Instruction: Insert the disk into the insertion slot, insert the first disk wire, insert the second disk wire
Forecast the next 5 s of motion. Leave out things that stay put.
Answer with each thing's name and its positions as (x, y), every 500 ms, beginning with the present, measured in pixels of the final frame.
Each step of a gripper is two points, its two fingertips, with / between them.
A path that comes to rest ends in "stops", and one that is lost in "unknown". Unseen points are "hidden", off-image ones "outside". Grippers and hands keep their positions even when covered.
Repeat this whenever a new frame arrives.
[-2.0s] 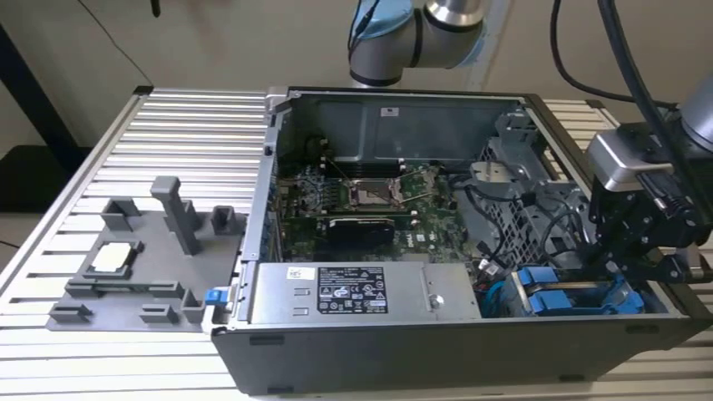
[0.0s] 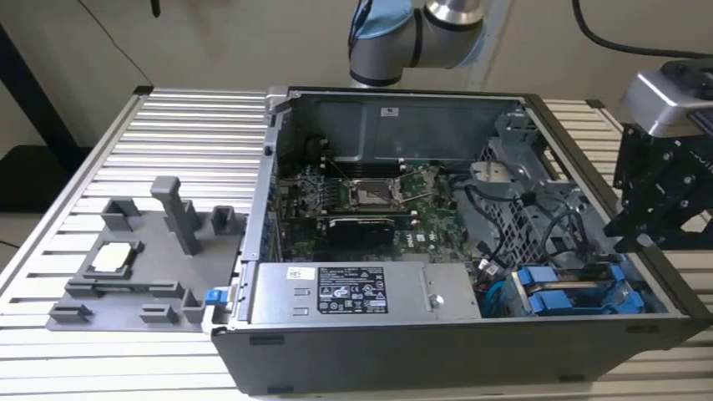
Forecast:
gripper: (617, 230)/(627, 244) (618, 228)/(629, 242) (614, 221)/(623, 235) (601, 206)/(610, 218) (590, 192)/(598, 204) (579, 190)/(587, 201) (565, 190)/(573, 202) (554, 189)/(561, 201) (544, 188)/(551, 199) (539, 185)/(546, 196) (533, 188)/(541, 199)

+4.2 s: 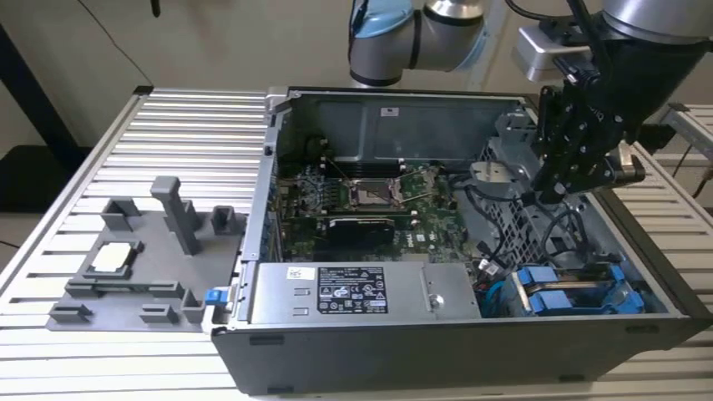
gripper: (542, 187)/(550, 198) (537, 186)/(544, 197) (530, 189)/(538, 200) (524, 192)/(532, 203) (522, 193)/(531, 204) (522, 193)/(530, 204) (524, 196)/(528, 201) stops

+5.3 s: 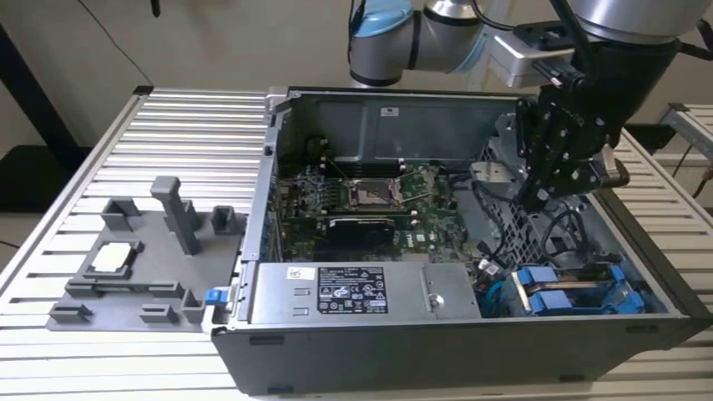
black disk cable: (497, 200) (502, 204) (509, 208) (516, 213) (522, 217) (526, 219) (526, 218) stops
gripper: (530, 202)/(533, 206) (539, 211)/(542, 216) (550, 221)/(553, 226) (566, 234)/(570, 239) (579, 245)/(583, 250) (582, 248)/(586, 253) (575, 238)/(579, 243) (570, 228)/(573, 233) (570, 231)/(573, 237) (571, 236)/(574, 241) (571, 240)/(574, 245)

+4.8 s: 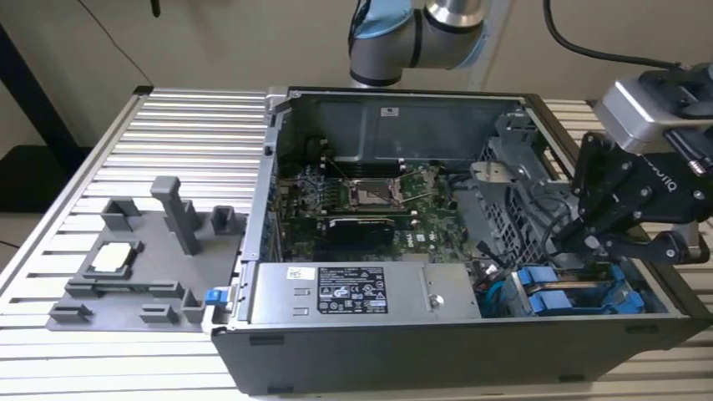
black disk cable: (520, 216) (522, 217) (524, 218) (524, 219) (526, 220) (527, 222) (528, 222) (530, 223) stops
gripper: (571, 238)/(574, 244) (570, 241)/(573, 246) (572, 244)/(575, 249) (574, 246)/(577, 252) (574, 248)/(577, 253) (577, 251)/(580, 257) (583, 253)/(586, 259) (580, 252)/(583, 257) (579, 253)/(581, 259) stops

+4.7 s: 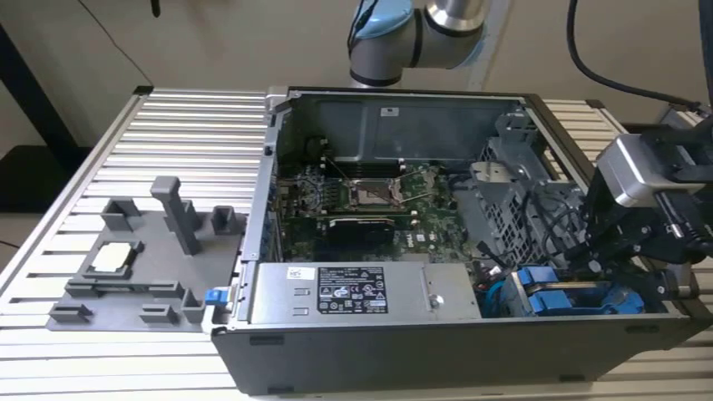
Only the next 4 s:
gripper: (578, 256)/(580, 262) (577, 259)/(579, 264) (577, 260)/(579, 266) (576, 260)/(578, 266) (575, 262)/(577, 267) (574, 260)/(578, 270) (578, 252)/(584, 265) (588, 240)/(594, 253) (592, 235)/(598, 249)

